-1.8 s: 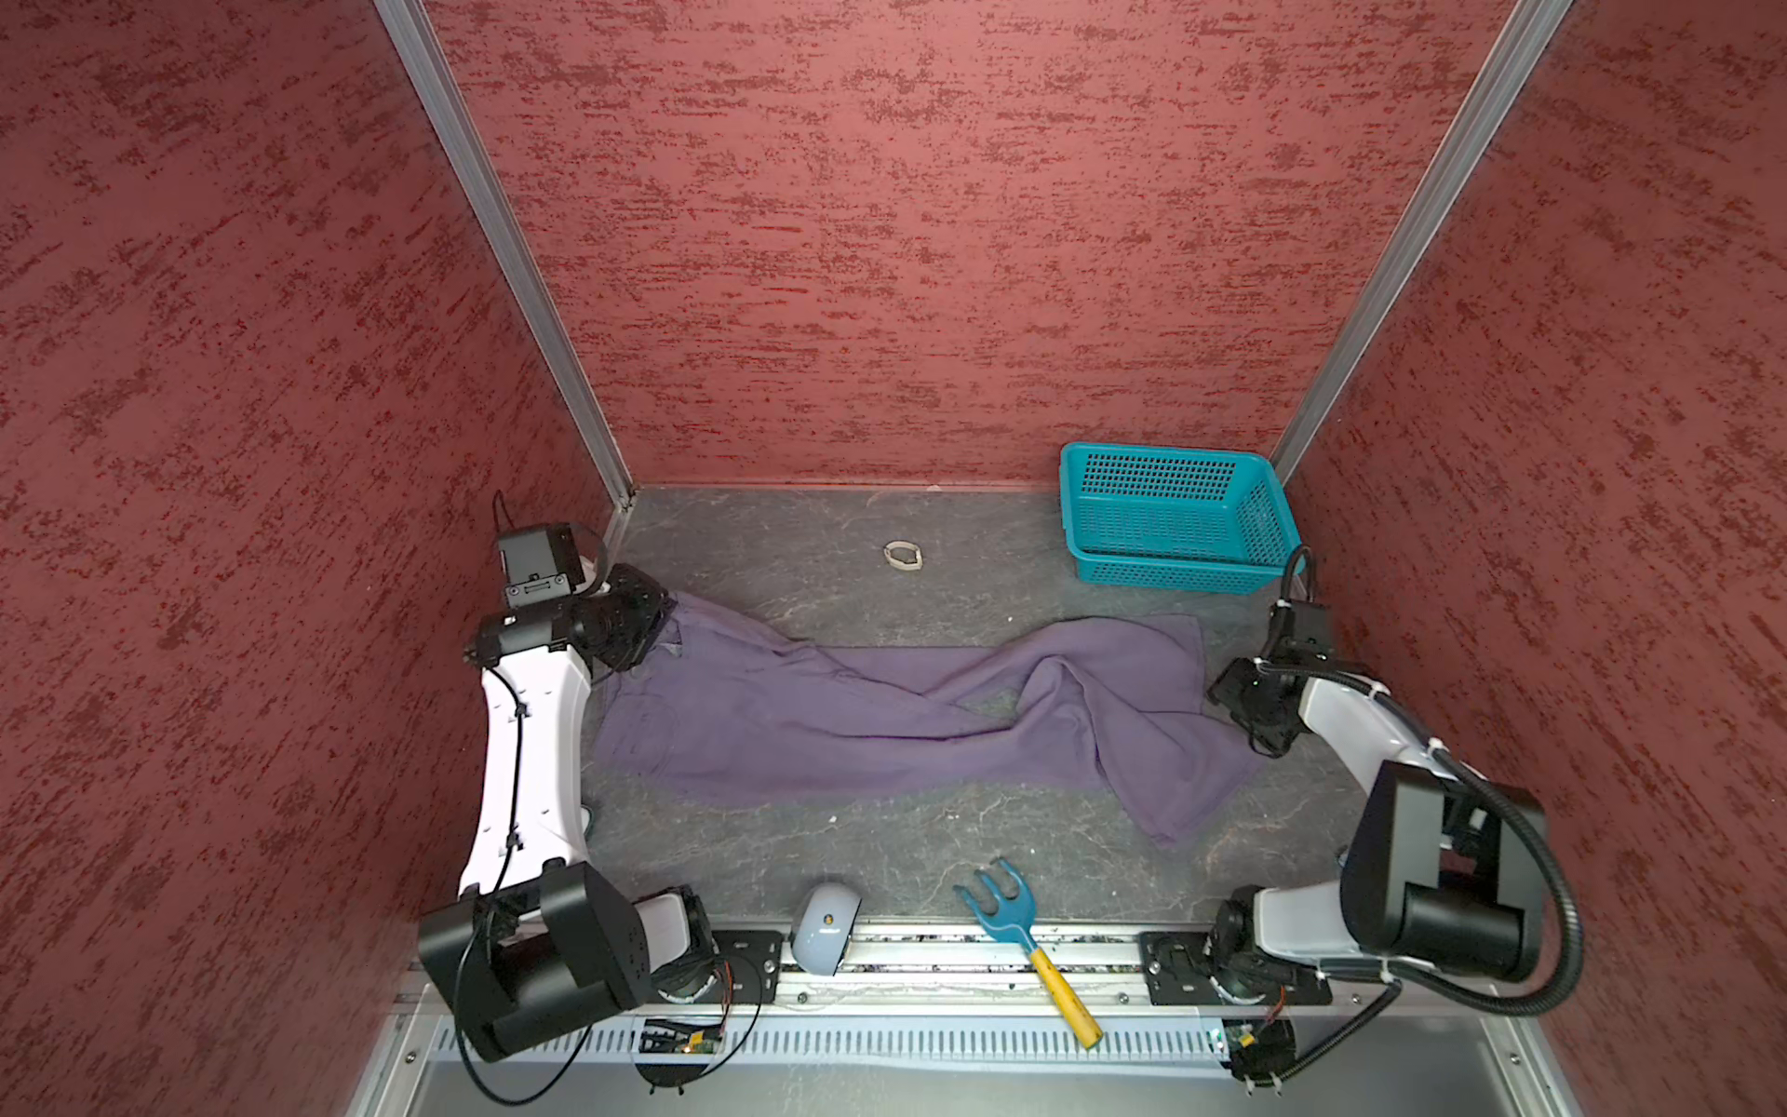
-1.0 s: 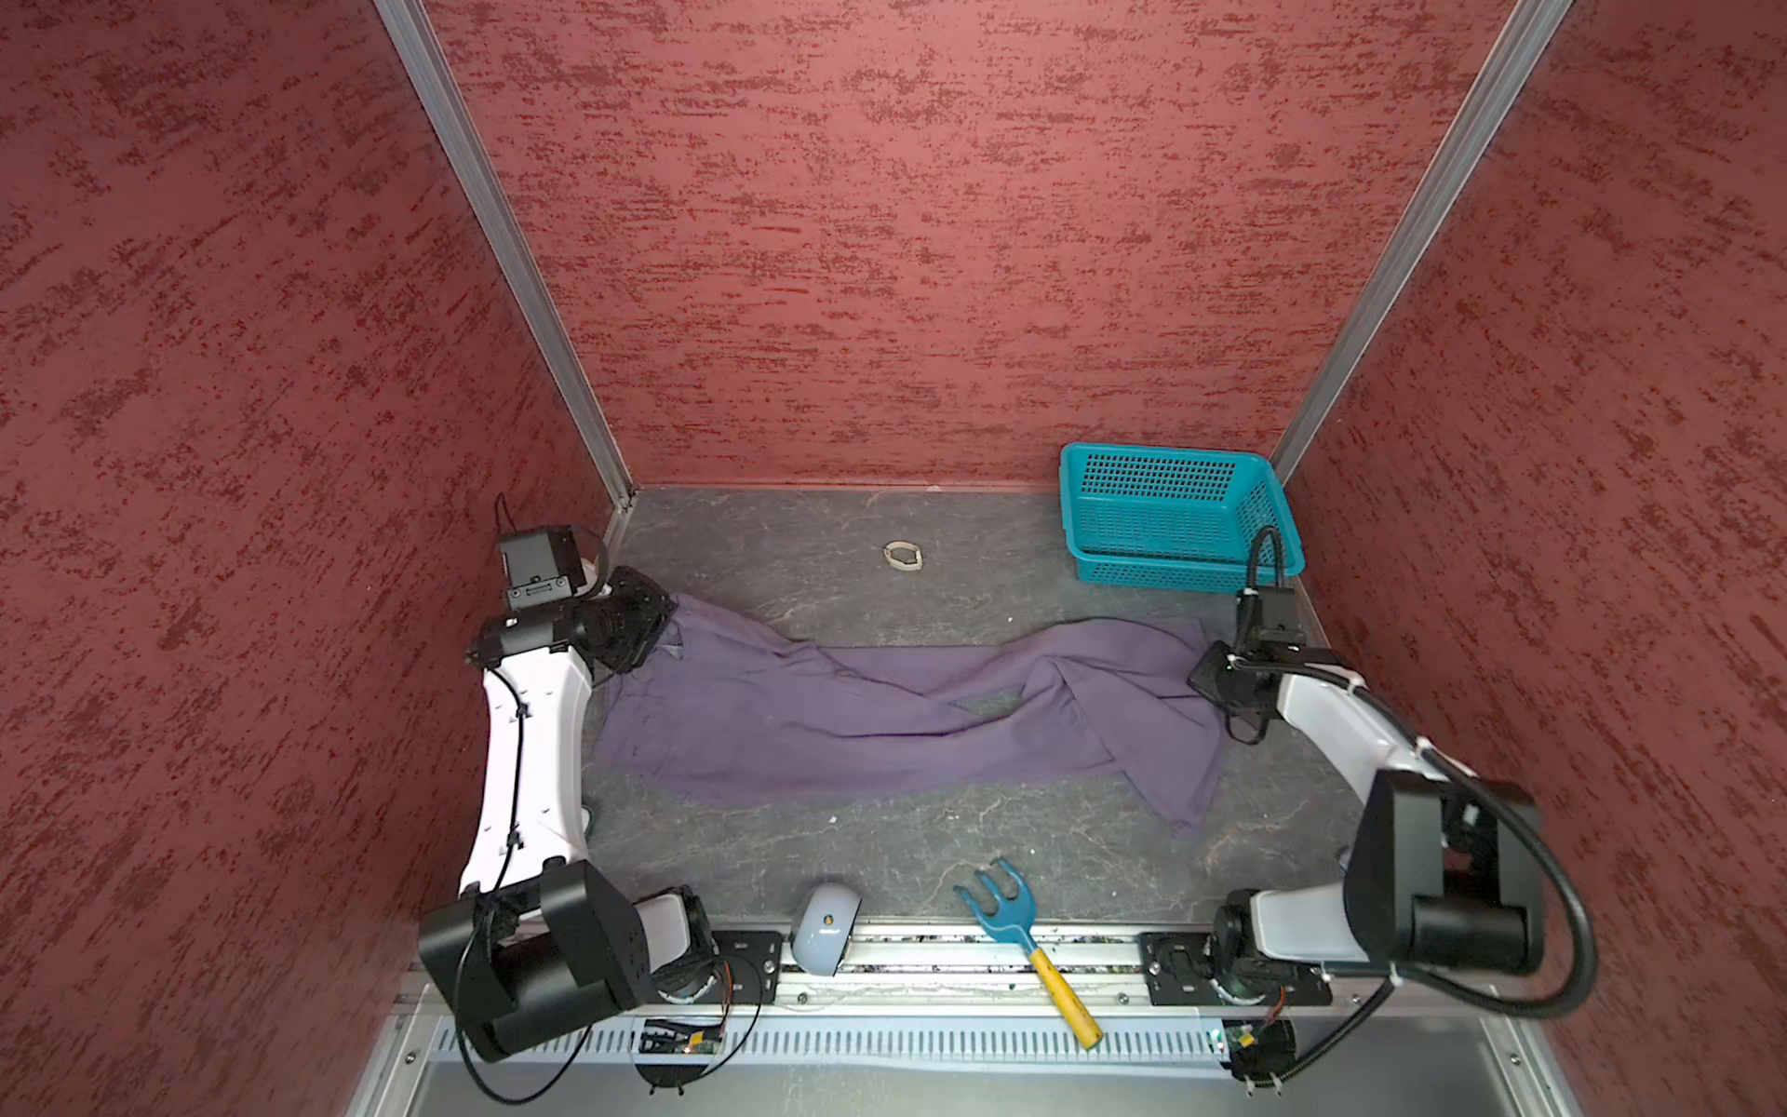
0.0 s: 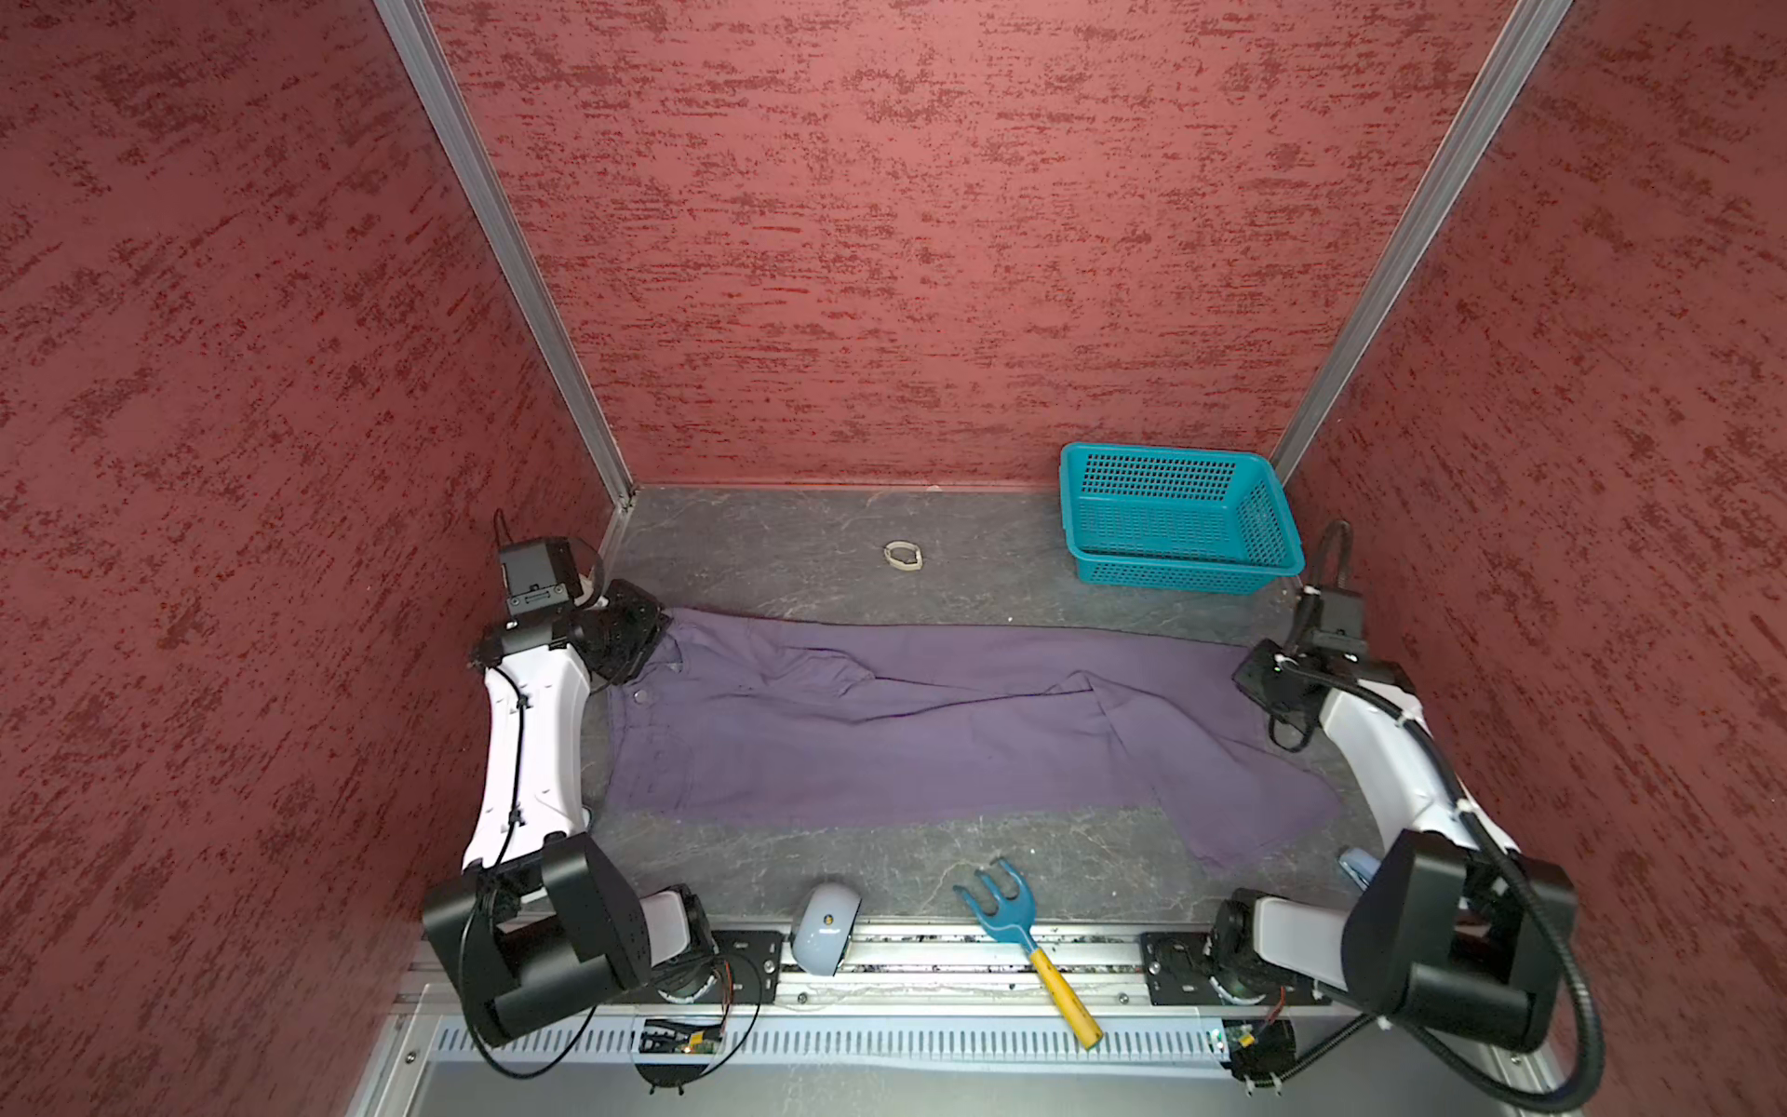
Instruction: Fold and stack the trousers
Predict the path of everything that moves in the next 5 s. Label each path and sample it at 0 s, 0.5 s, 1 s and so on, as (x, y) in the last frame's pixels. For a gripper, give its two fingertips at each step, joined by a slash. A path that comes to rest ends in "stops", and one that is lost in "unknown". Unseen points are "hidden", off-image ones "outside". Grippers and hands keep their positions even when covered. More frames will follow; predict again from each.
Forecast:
robot's left gripper: (666, 624)/(667, 621) (670, 624)/(672, 621) (671, 623)/(673, 620) (662, 613)/(664, 610) (646, 608)/(648, 605) (685, 597)/(687, 594) (668, 572)/(692, 534) (693, 629)/(717, 598) (702, 633)/(725, 602) (711, 604)/(724, 587) (718, 592)/(719, 591)
robot's right gripper: (1252, 683)/(1264, 692) (1173, 684)/(1196, 693) (1182, 681)/(1182, 681) (1334, 616)/(1334, 616) (1366, 604)/(1366, 604) (1255, 628)/(1257, 630) (1241, 580)/(1268, 598) (1235, 662)/(1268, 683) (1214, 697)/(1237, 713) (1254, 628)/(1255, 628) (1333, 574)/(1334, 574)

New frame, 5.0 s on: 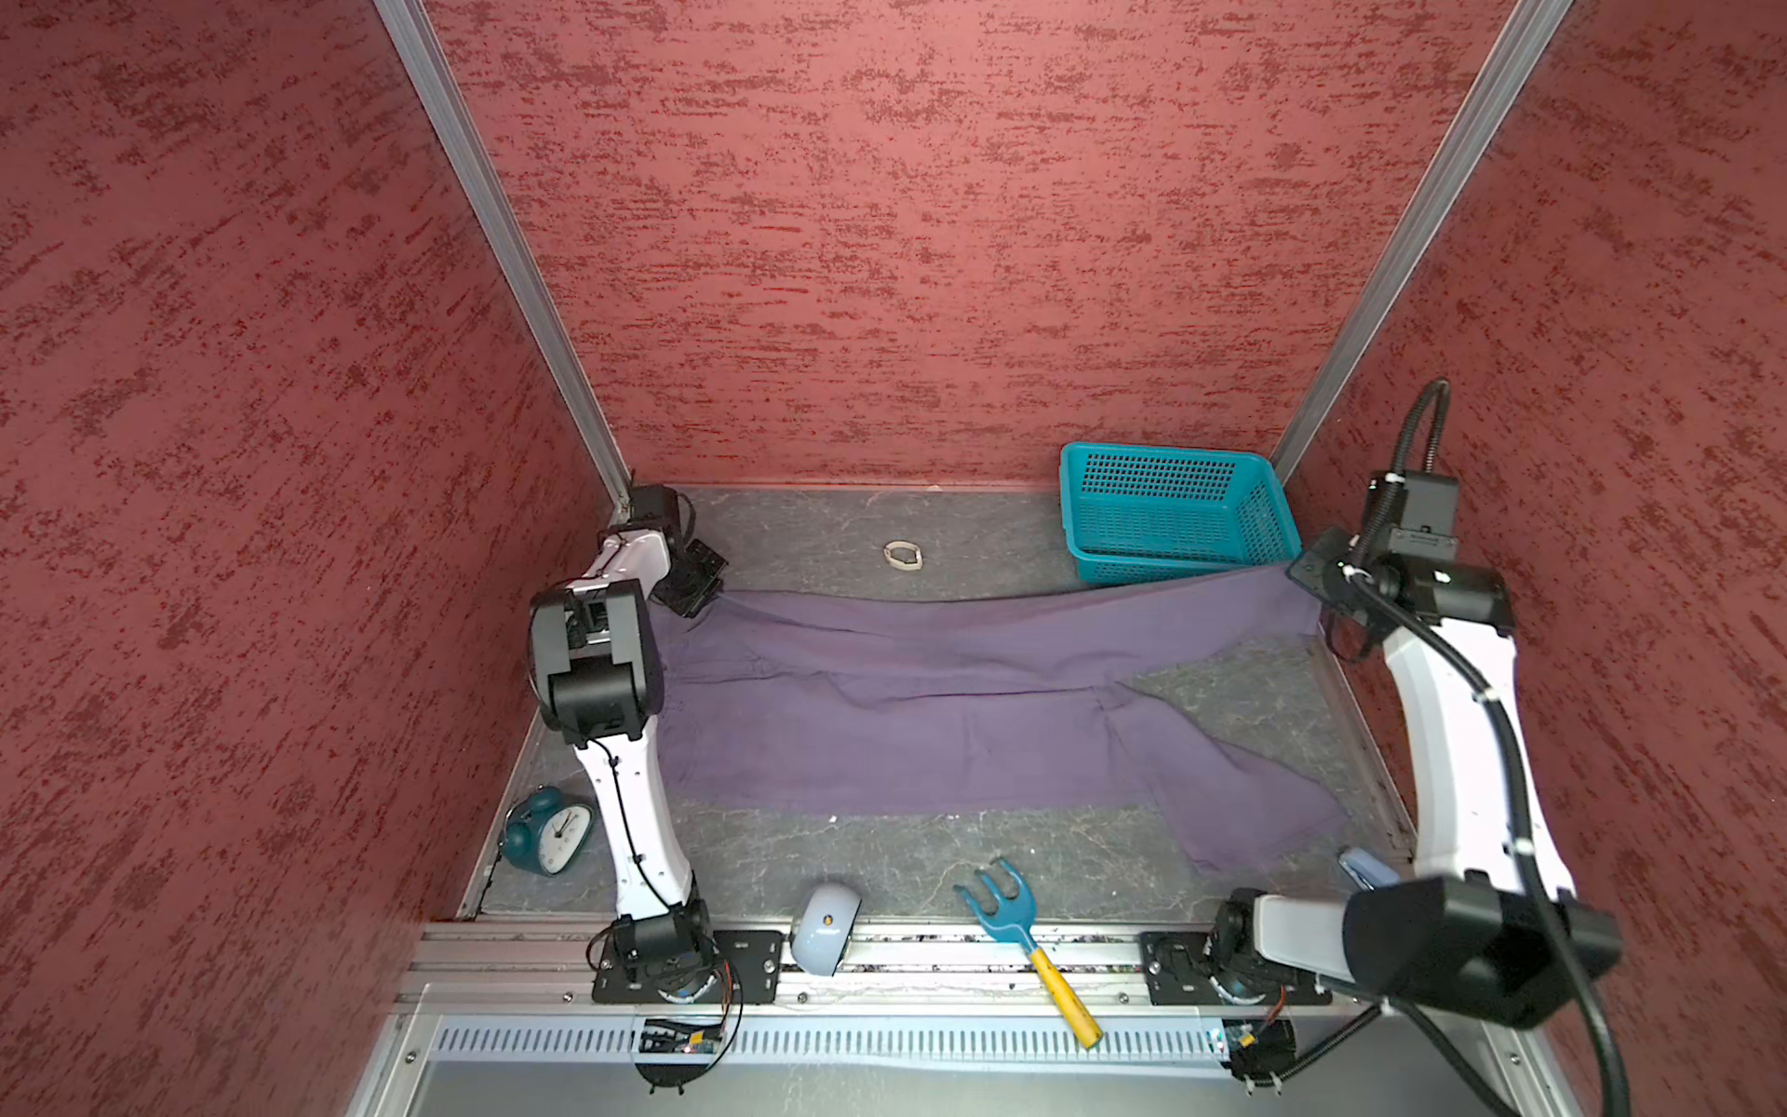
robot's left gripper: (718, 591)/(719, 591) (672, 605)/(673, 604) (674, 548)/(675, 546) (676, 565)/(697, 539) (670, 568)/(697, 535) (675, 682)/(709, 642) (695, 721)/(726, 685) (707, 701)/(707, 701) (668, 687)/(668, 687) (674, 705)/(697, 667) (682, 716)/(707, 676)
robot's right gripper: (1326, 574)/(1327, 574) (1349, 608)/(1349, 608) (1279, 612)/(1279, 612) (1270, 597)/(1276, 602) (1271, 610)/(1303, 630) (1136, 769)/(1182, 778) (1110, 817)/(1149, 824) (1150, 726)/(1151, 726) (1294, 672)/(1317, 690) (1281, 674)/(1318, 704) (1214, 734)/(1251, 767)

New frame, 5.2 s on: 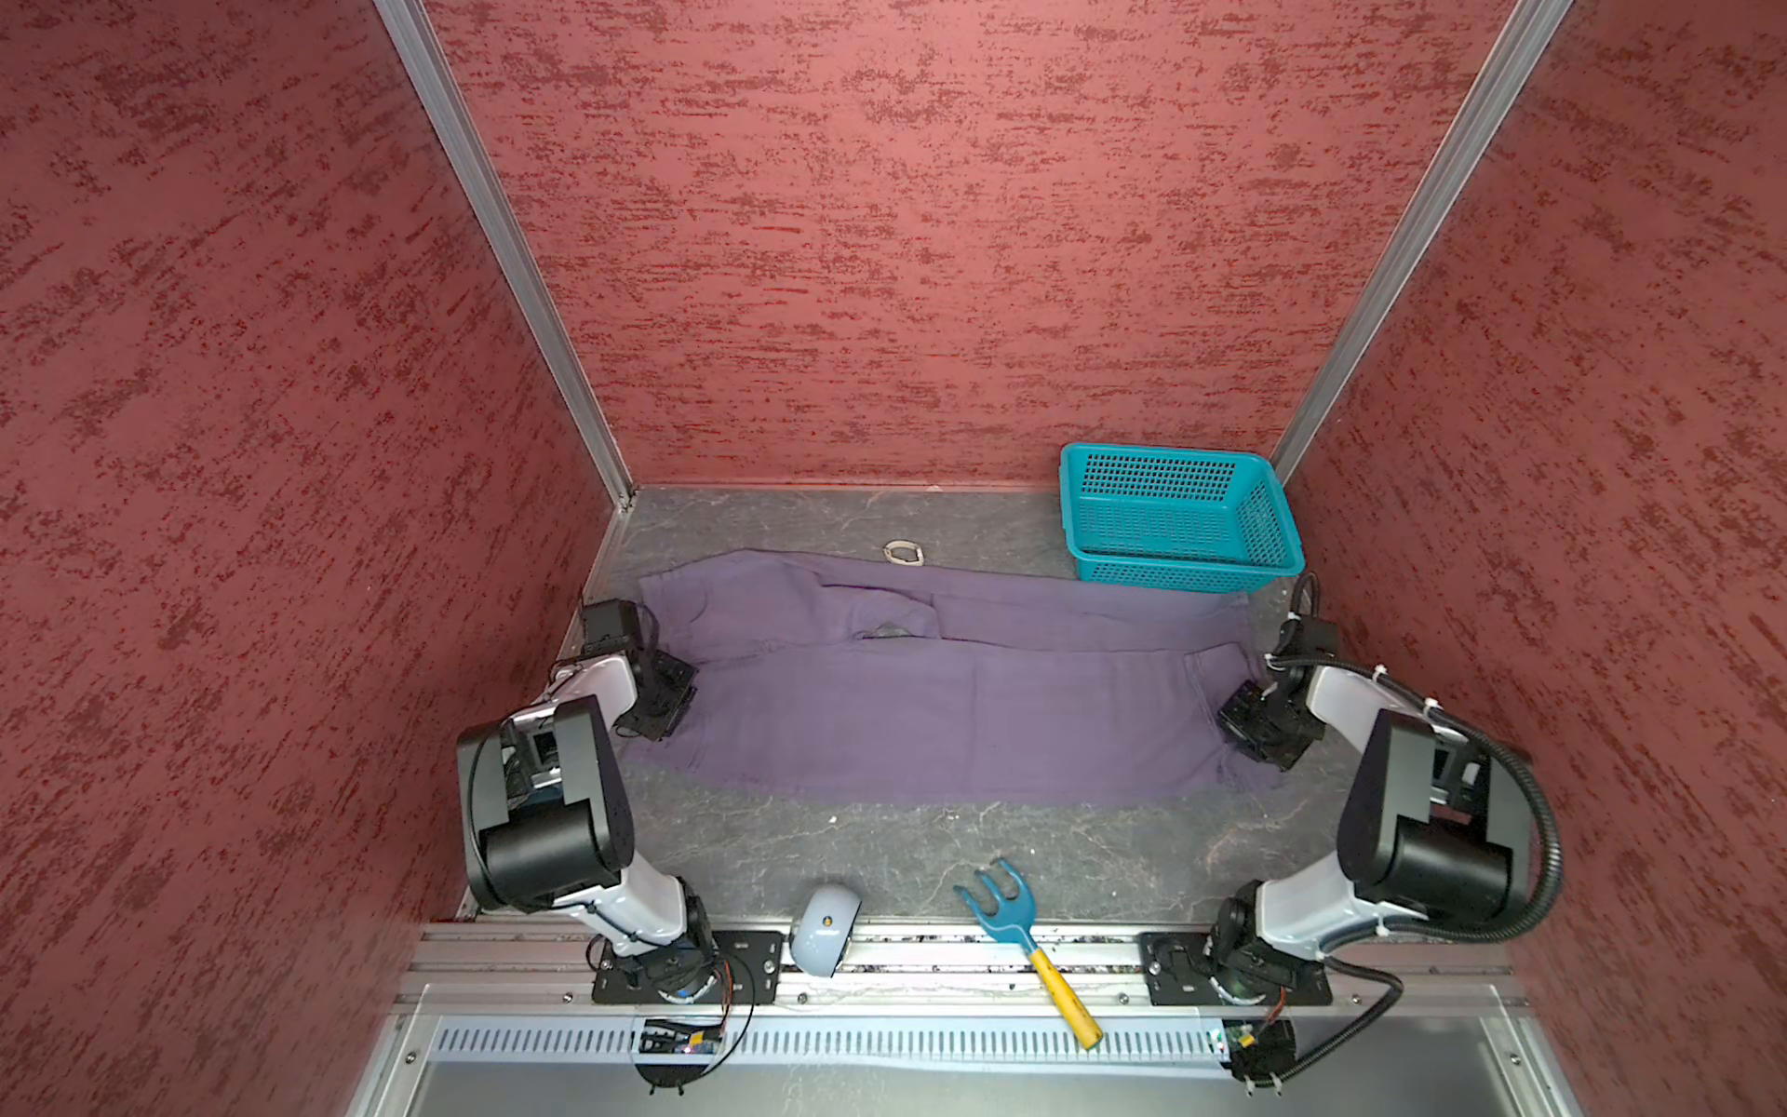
robot's left gripper: (687, 704)/(691, 697) (668, 701)/(668, 700) (678, 696)/(678, 695) (694, 699)/(729, 659) (709, 731)/(735, 704) (693, 713)/(717, 685) (690, 698)/(691, 697) (650, 733)/(651, 732) (623, 741)/(626, 734) (666, 737)/(683, 711) (673, 737)/(688, 714)
robot's right gripper: (1227, 739)/(1233, 744) (1278, 684)/(1283, 688) (1272, 698)/(1294, 717) (1223, 714)/(1259, 742) (1233, 697)/(1281, 729) (1230, 703)/(1254, 718) (1250, 699)/(1250, 700) (1330, 690)/(1330, 691) (1308, 711)/(1328, 736) (1199, 696)/(1216, 703) (1198, 688)/(1220, 695)

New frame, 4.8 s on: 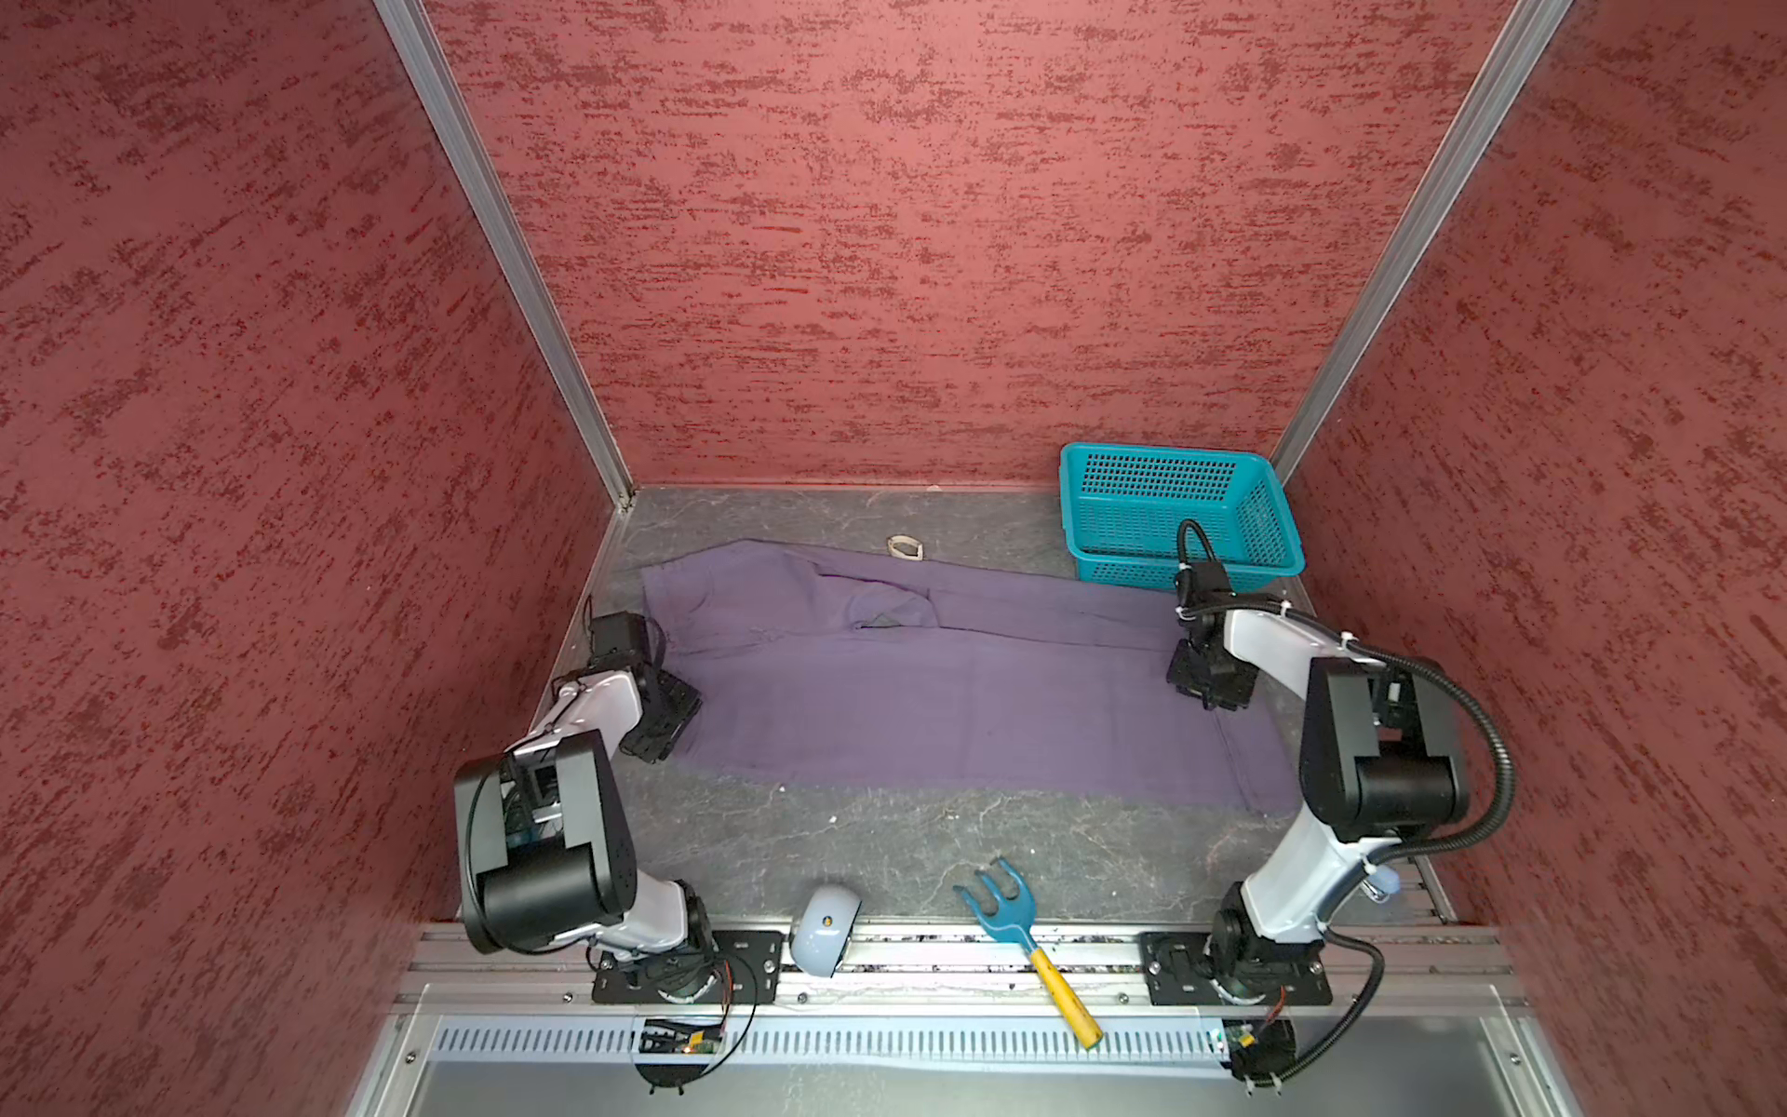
purple trousers: (949, 676) (952, 671) (952, 670) (952, 670) (952, 670) (952, 672) (940, 688) (932, 702) (935, 707) (935, 718) (932, 741)
robot's left gripper: (672, 739)/(689, 713) (672, 730)/(682, 715) (671, 723)/(671, 722) (617, 734)/(617, 733) (682, 706)/(703, 676) (703, 709)/(719, 688) (638, 749)/(647, 733) (699, 661)/(718, 639) (741, 626)/(758, 608) (698, 660)/(710, 642) (656, 722)/(667, 702)
robot's right gripper: (1199, 693)/(1222, 700) (1206, 692)/(1217, 695) (1248, 694)/(1249, 694) (1303, 677)/(1330, 694) (1075, 656)/(1092, 656) (984, 714)/(1001, 709) (962, 775)/(978, 768) (1007, 771)/(1025, 765) (1084, 650)/(1102, 653) (1081, 664)/(1096, 668) (1117, 717)/(1133, 725)

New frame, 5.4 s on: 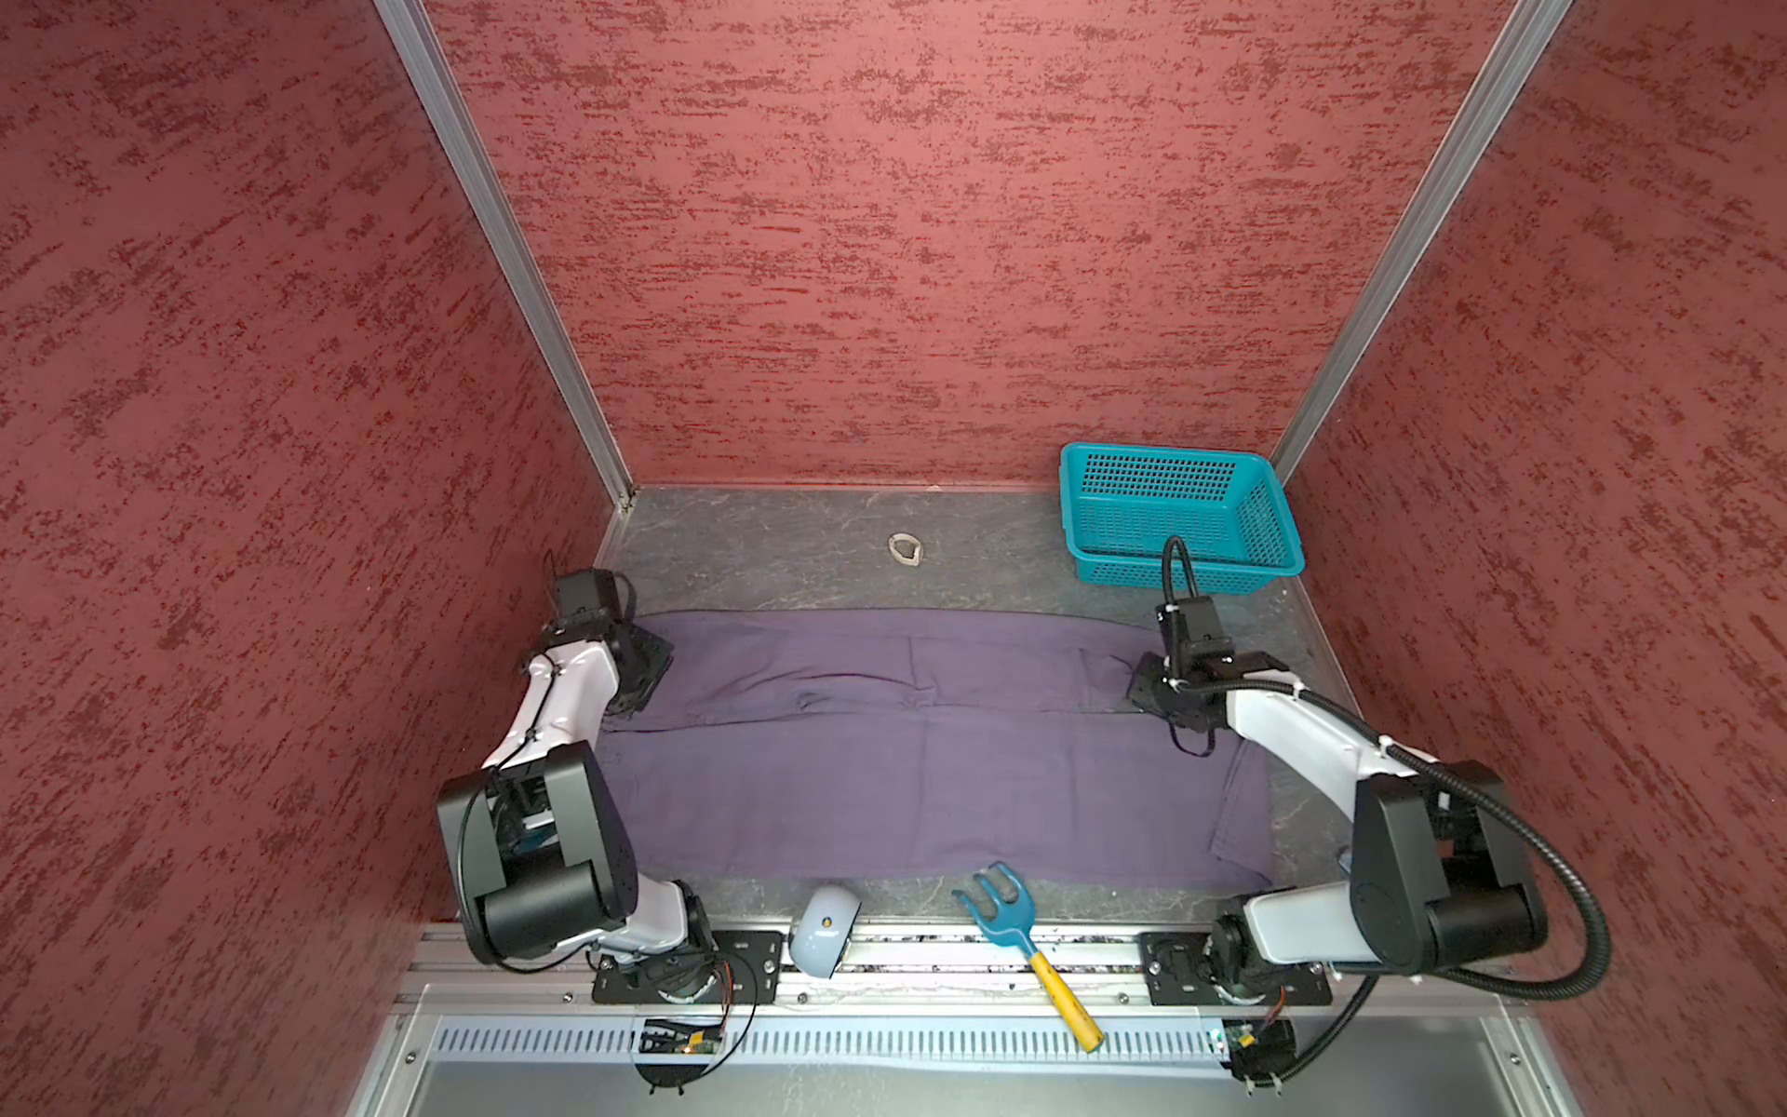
robot's left gripper: (646, 688)/(658, 667) (701, 640)/(718, 619) (711, 646)/(729, 625) (715, 614)/(715, 613) (718, 627)/(736, 607) (737, 629)/(747, 618) (744, 601)/(745, 600) (746, 587)/(751, 580) (744, 584)/(756, 569) (751, 624)/(768, 606) (750, 642)/(769, 622)
robot's right gripper: (1141, 692)/(1157, 699) (1192, 649)/(1212, 661) (1214, 673)/(1230, 684) (1271, 654)/(1272, 654) (1234, 639)/(1261, 665) (1216, 662)/(1222, 668) (1254, 605)/(1255, 606) (1259, 601)/(1261, 603) (1255, 601)/(1278, 622) (1246, 671)/(1272, 692) (1251, 684)/(1251, 684)

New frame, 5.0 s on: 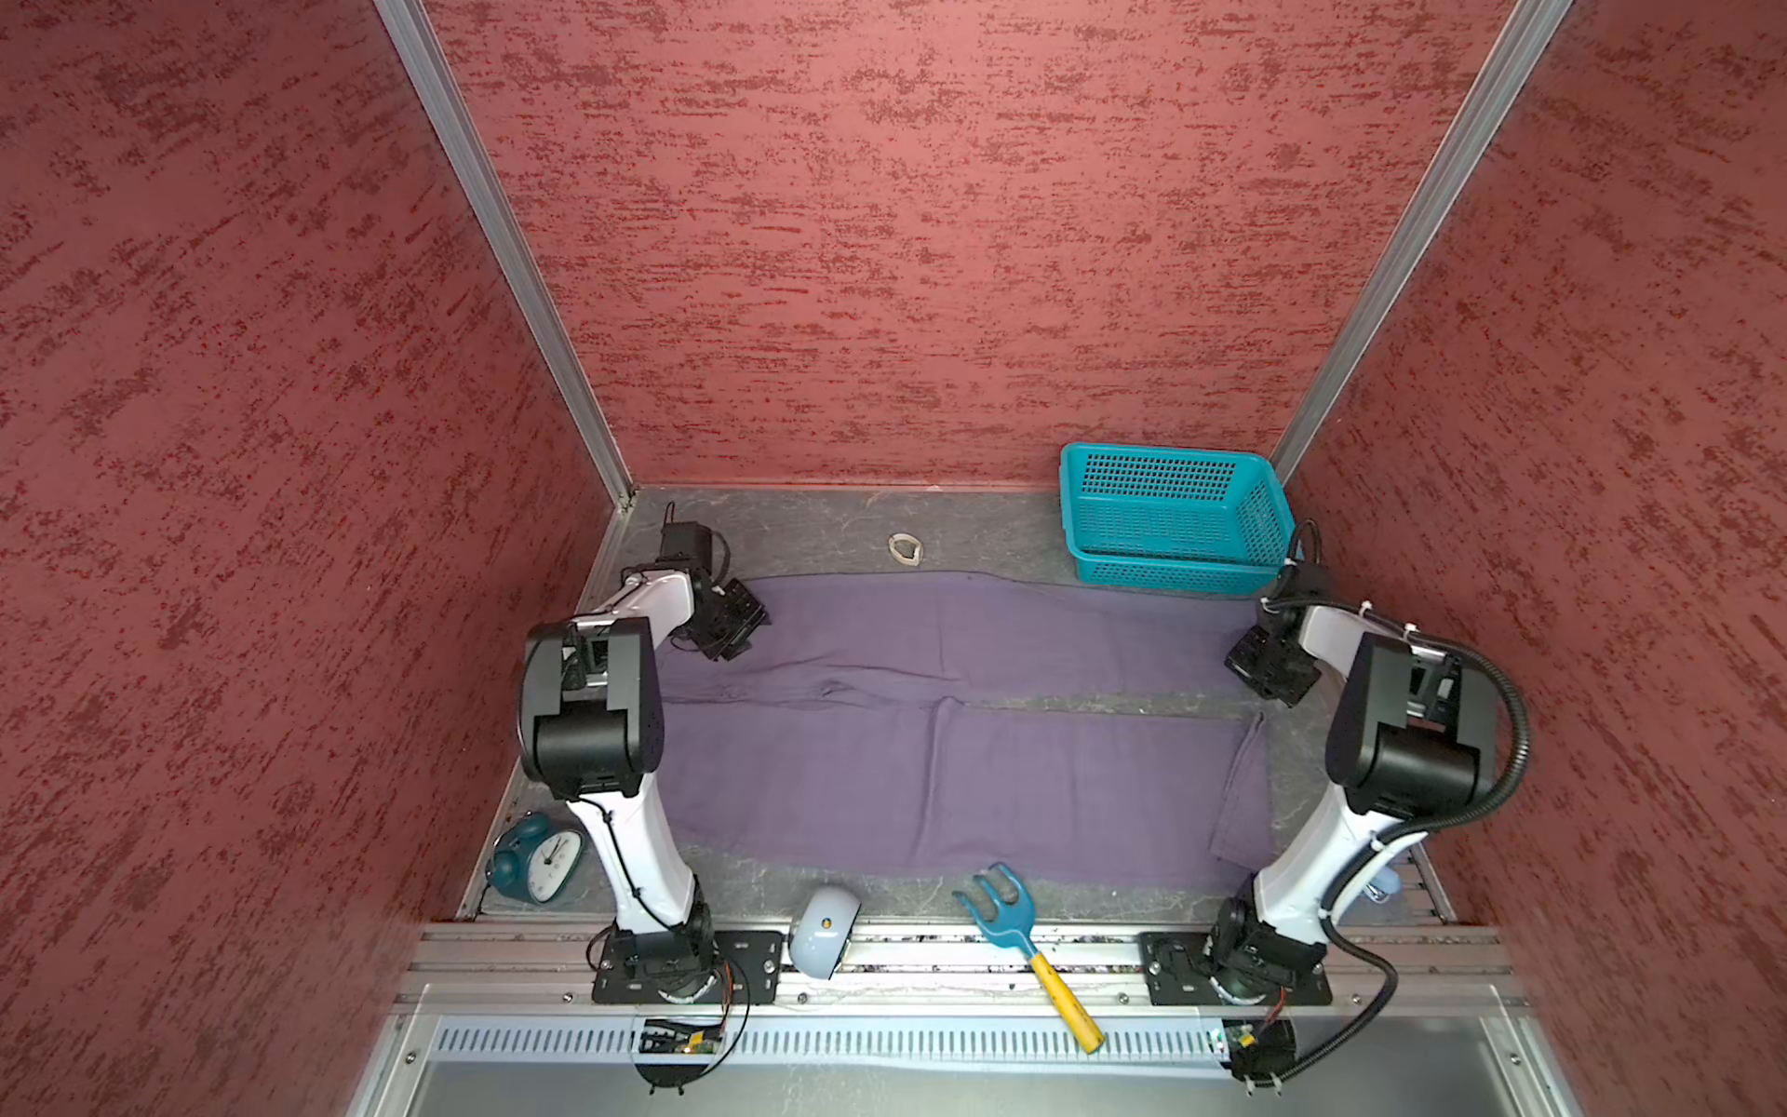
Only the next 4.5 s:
robot's left gripper: (751, 642)/(769, 622) (757, 649)/(774, 627) (749, 648)/(765, 625) (747, 649)/(761, 628) (744, 649)/(757, 628) (741, 648)/(754, 628) (714, 651)/(731, 627) (669, 688)/(686, 659) (675, 710)/(690, 679) (685, 711)/(702, 680)
robot's right gripper: (1251, 684)/(1251, 684) (1260, 712)/(1261, 712) (1279, 691)/(1292, 702) (1250, 688)/(1251, 689) (1266, 639)/(1266, 639) (1273, 612)/(1273, 612) (1256, 687)/(1262, 692) (1234, 731)/(1251, 749) (1230, 758)/(1248, 778) (1273, 750)/(1288, 769)

